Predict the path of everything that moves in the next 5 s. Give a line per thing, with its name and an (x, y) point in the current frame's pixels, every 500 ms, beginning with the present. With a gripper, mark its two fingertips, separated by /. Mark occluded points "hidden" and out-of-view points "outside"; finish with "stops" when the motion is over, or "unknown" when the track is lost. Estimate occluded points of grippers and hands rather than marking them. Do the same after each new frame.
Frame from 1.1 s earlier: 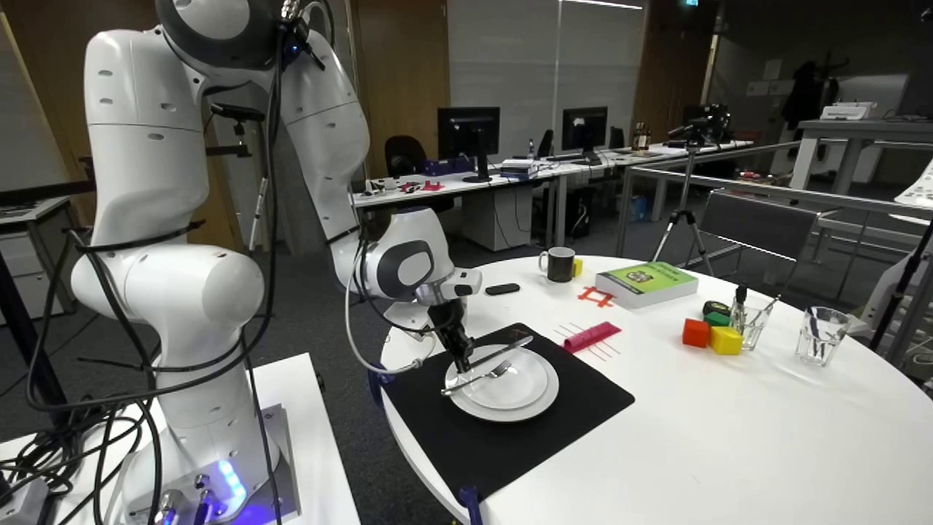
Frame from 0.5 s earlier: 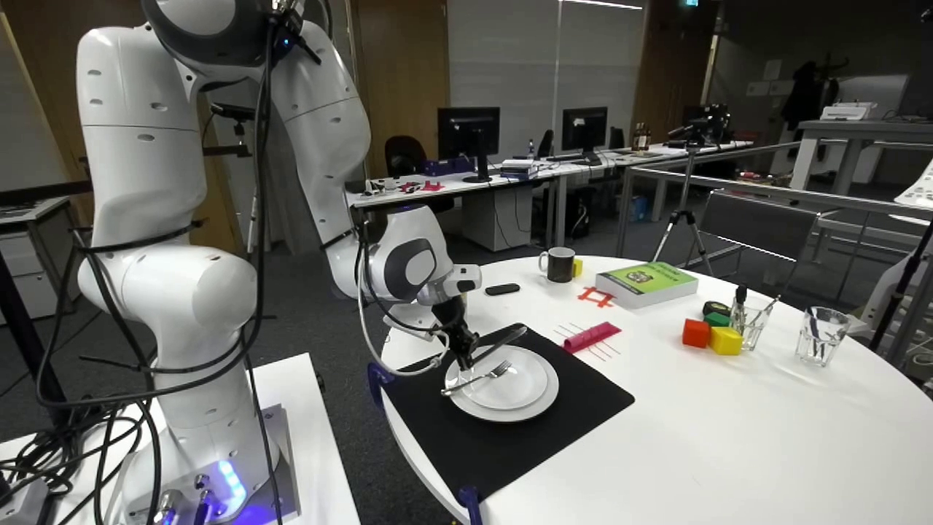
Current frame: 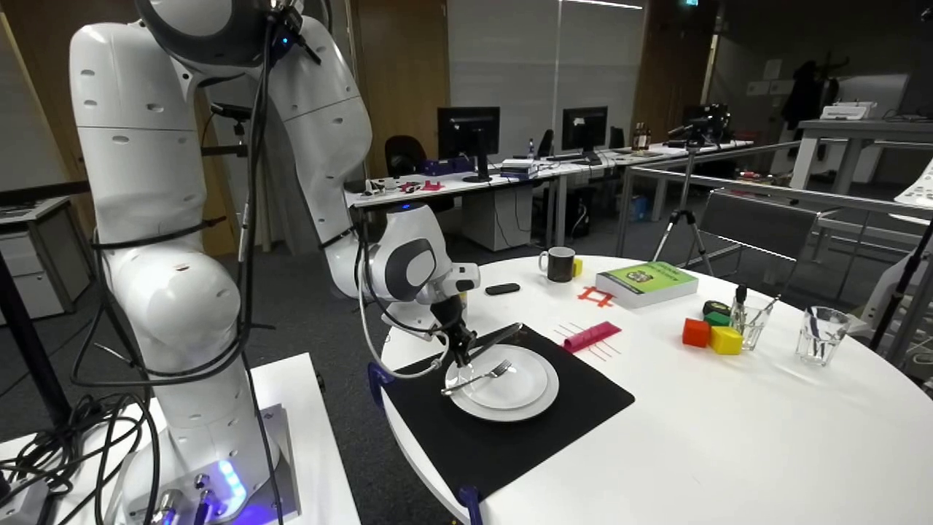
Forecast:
silver table knife: (485, 346) (487, 358) (486, 364) (485, 371) (484, 373) stops
gripper: (467, 362)/(462, 360) (467, 379)/(462, 376) (466, 378)/(461, 376) (464, 383)/(460, 381) (467, 388)/(462, 385) (468, 390)/(463, 387) (472, 398)/(467, 395) (475, 393)/(470, 391) (478, 391)/(472, 390) (477, 392)/(471, 390) (471, 397)/(465, 396)

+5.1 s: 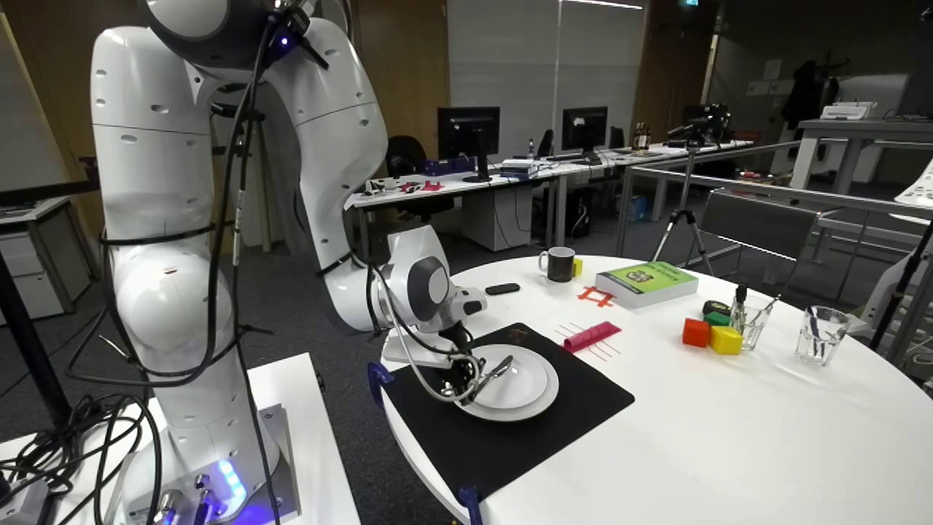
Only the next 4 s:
gripper: (471, 399)/(465, 397) (475, 400)/(469, 399) (472, 403)/(466, 402) (468, 403)/(462, 402) (468, 402)/(459, 400) (477, 401)/(449, 395) (480, 396)/(446, 390) (482, 383)/(448, 376) (485, 372)/(451, 361)

